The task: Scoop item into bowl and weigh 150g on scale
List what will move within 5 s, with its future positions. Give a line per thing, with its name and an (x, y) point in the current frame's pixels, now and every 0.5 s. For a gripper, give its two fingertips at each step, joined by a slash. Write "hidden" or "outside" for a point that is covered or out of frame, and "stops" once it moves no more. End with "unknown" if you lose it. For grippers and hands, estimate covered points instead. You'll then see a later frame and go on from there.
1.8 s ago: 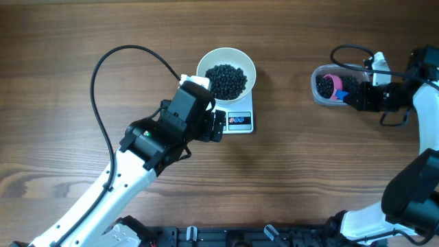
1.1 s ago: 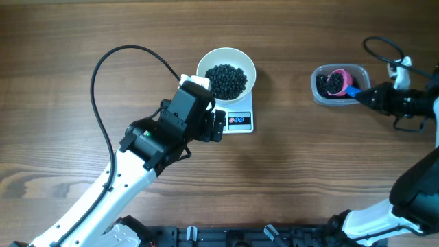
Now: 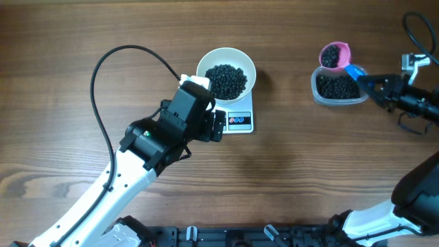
pink scoop with blue handle: (340, 60) (298, 57) (256, 55) (238, 58) (237, 63) (236, 66) (233, 69) (233, 65) (235, 59) stops
robot's right gripper: (357, 80)/(357, 81) (272, 72)/(272, 72) (259, 63)/(260, 63) (251, 73)/(252, 72) (252, 76)/(254, 75) (252, 78)/(253, 78) (252, 80)/(253, 80) (251, 79)/(253, 78) (255, 72)/(256, 71) (253, 71)/(255, 71) (251, 73)/(252, 72)

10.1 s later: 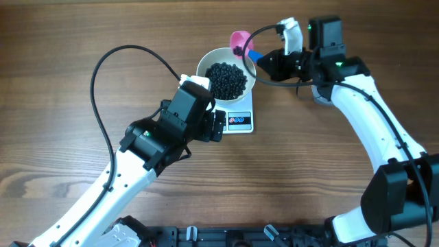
pink scoop with blue handle: (246, 47) (326, 41) (363, 73) (351, 84) (344, 90) stops
robot's right gripper: (260, 62)/(261, 61) (335, 57)/(336, 57) (373, 85)/(373, 86) (352, 88)/(353, 89) (349, 90)/(368, 117) (368, 109)/(402, 131) (370, 115)/(406, 135) (335, 113)/(376, 111) (315, 127)/(358, 116) (314, 127)/(355, 119) (316, 127)/(355, 124)

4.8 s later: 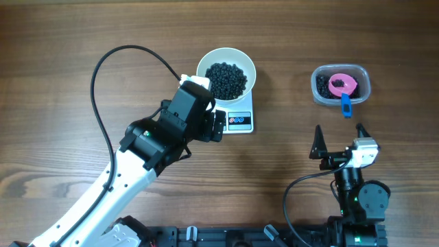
robot's left gripper: (182, 108)/(219, 116) (182, 108)/(219, 116) (182, 108)/(219, 116) (182, 108)/(219, 116) (182, 108)/(219, 116) (182, 108)/(219, 116) (183, 106)/(220, 114) (132, 96)/(170, 91) (94, 125)/(129, 110) (99, 135)/(130, 121) (98, 137)/(128, 124)

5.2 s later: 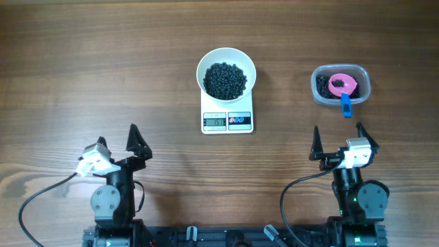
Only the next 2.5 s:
robot's left gripper: (101, 138)/(132, 126) (102, 137)/(135, 127) (104, 134)/(141, 129) stops

